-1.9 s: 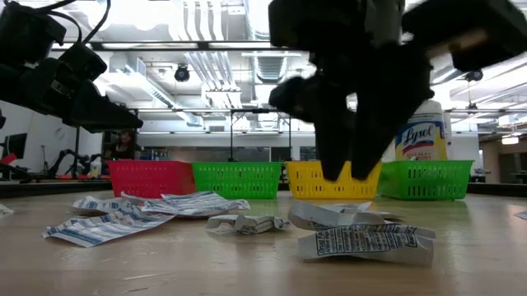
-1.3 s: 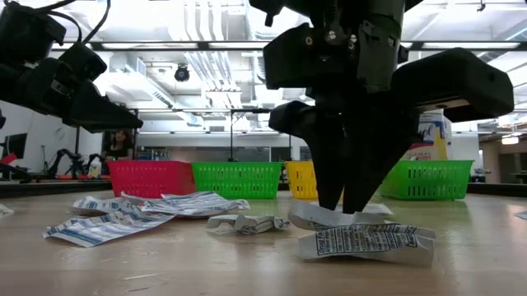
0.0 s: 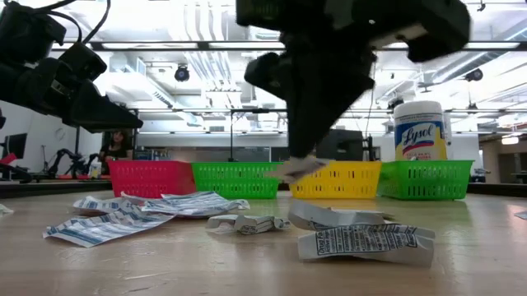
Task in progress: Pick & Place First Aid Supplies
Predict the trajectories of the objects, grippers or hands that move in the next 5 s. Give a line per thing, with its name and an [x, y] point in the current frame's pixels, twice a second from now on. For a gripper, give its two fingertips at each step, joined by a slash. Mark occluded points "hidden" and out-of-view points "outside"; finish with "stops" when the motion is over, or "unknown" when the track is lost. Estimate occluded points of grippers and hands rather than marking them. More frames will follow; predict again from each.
flat white medicine packet: [297, 169] [325, 137] [354, 104] [382, 92] [392, 119] [403, 145] hidden hidden hidden hidden hidden
robot's right gripper: [298, 154]/[298, 154] [297, 106]/[297, 106] [334, 84]/[334, 84] [380, 84]/[380, 84] [408, 113]/[408, 113] [401, 144]/[401, 144] [396, 162]/[396, 162] [394, 162]/[397, 162] [375, 142]/[385, 142] [357, 93]/[362, 95] [370, 75]/[370, 78]

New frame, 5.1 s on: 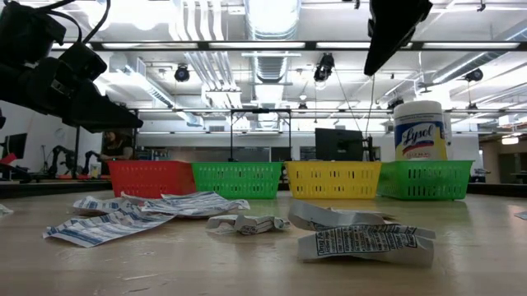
small white medicine packet: [365, 215] [365, 215] [365, 215] [365, 215] [365, 215] [362, 214] [354, 213] [346, 212] [338, 211] [330, 210] [327, 210]
robot's right gripper: [369, 72]/[368, 74] [370, 39]/[364, 45] [368, 98]/[359, 100] [357, 137]/[338, 137] [346, 173]/[319, 170] [351, 194]/[324, 190] [345, 212]/[322, 209] [336, 212]/[329, 210] [324, 203]/[323, 203] [307, 168]/[307, 168] [308, 144]/[308, 144]

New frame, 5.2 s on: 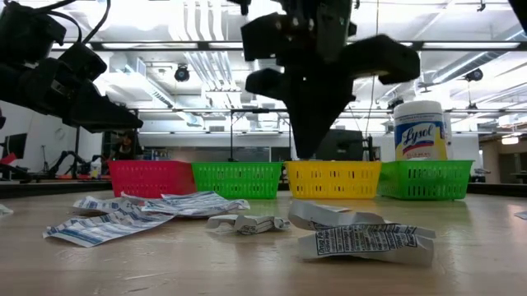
small white medicine packet: [327, 210] [327, 210] [327, 210] [327, 210] [315, 206] [314, 161] [319, 124] [350, 116] [382, 108] [401, 109] [406, 139]
robot's right gripper: [307, 156]/[307, 156] [314, 174]/[305, 173] [310, 182]/[296, 180] [317, 212]/[302, 209] [309, 211]/[308, 211] [308, 177]/[308, 177] [313, 110]/[313, 110] [352, 78]/[352, 78] [380, 86]/[380, 86] [404, 108]/[404, 108] [408, 141]/[408, 141]

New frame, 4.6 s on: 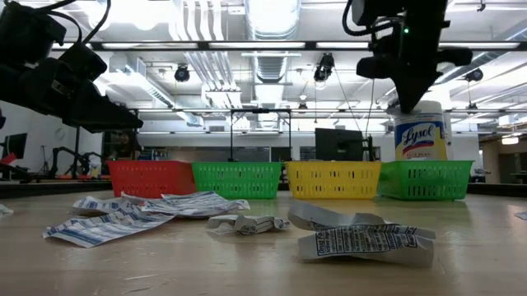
small white medicine packet: [402, 111] [408, 146] [408, 161] hidden hidden hidden hidden hidden hidden hidden hidden
robot's right gripper: [406, 112]/[406, 112] [411, 146]/[412, 146] [403, 161]/[403, 161] [400, 165]/[401, 165] [387, 156]/[395, 155] [371, 118]/[375, 121] [359, 89]/[361, 94] [358, 63]/[354, 69] [359, 85]/[352, 91] [366, 79]/[354, 90] [346, 148]/[332, 157]

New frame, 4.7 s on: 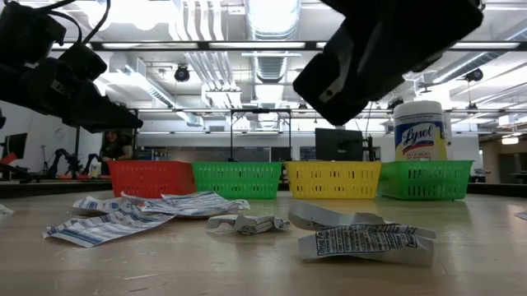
curled white medicine packet: [335, 217] [335, 217] [335, 217] [335, 217] [335, 217] [335, 217] [331, 222] [332, 225] [364, 217] [376, 214] [376, 214]
Drug Facts printed packet: [366, 244] [366, 244] [366, 244] [366, 244] [366, 244] [366, 244] [356, 247] [346, 251] stops
robot's right gripper: [361, 83]/[349, 94] [359, 193]/[342, 199] [361, 196]/[346, 202] [355, 191]/[341, 196] [361, 205]/[349, 209] [342, 208]/[332, 211] [330, 274]/[321, 273] [337, 244]/[330, 243] [366, 202]/[362, 201] [367, 155]/[362, 158] [364, 168]/[357, 174]

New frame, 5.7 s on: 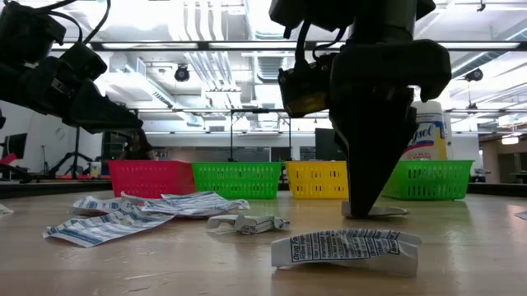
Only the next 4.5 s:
curled white medicine packet: [374, 210] [370, 131] [367, 52] [379, 35] [387, 64] [394, 97] [405, 131] [415, 160] [416, 162] hidden
robot's right gripper: [360, 217]/[358, 216] [361, 210]/[361, 210] [343, 58]/[343, 58] [372, 38]/[372, 38] [377, 61]/[377, 61] [394, 101]/[394, 101] [404, 141]/[404, 141] [410, 163]/[410, 163] [412, 165]/[412, 165] [404, 164]/[412, 163]

